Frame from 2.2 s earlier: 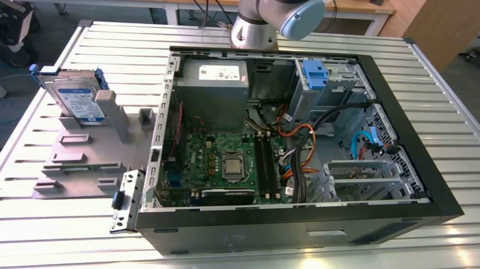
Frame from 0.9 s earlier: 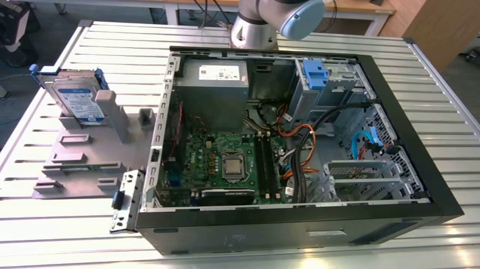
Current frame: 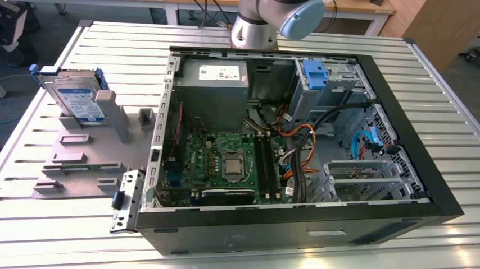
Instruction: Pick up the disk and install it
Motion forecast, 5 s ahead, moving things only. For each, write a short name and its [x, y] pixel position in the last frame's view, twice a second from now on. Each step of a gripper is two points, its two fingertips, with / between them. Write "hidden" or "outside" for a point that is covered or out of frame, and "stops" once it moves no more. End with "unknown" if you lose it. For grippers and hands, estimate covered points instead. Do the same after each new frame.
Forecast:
gripper: [31, 78]/[30, 78] [30, 78]/[29, 78] [28, 78]/[28, 78] [27, 78]/[26, 78] [26, 78]/[26, 78] [27, 78]/[27, 78] [28, 78]/[28, 78] [31, 79]/[31, 79] [35, 79]/[34, 79] [40, 79]/[40, 79] [49, 79]/[49, 79]

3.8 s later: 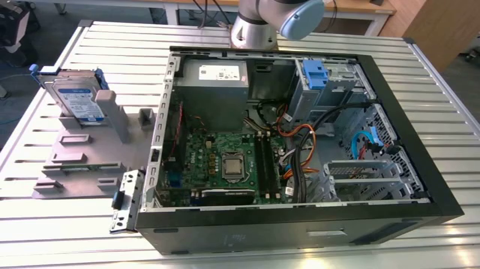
gripper: [33, 79]/[33, 79] [37, 79]/[37, 79] [45, 79]/[45, 79] [57, 79]/[56, 79] [67, 79]/[66, 79] stops

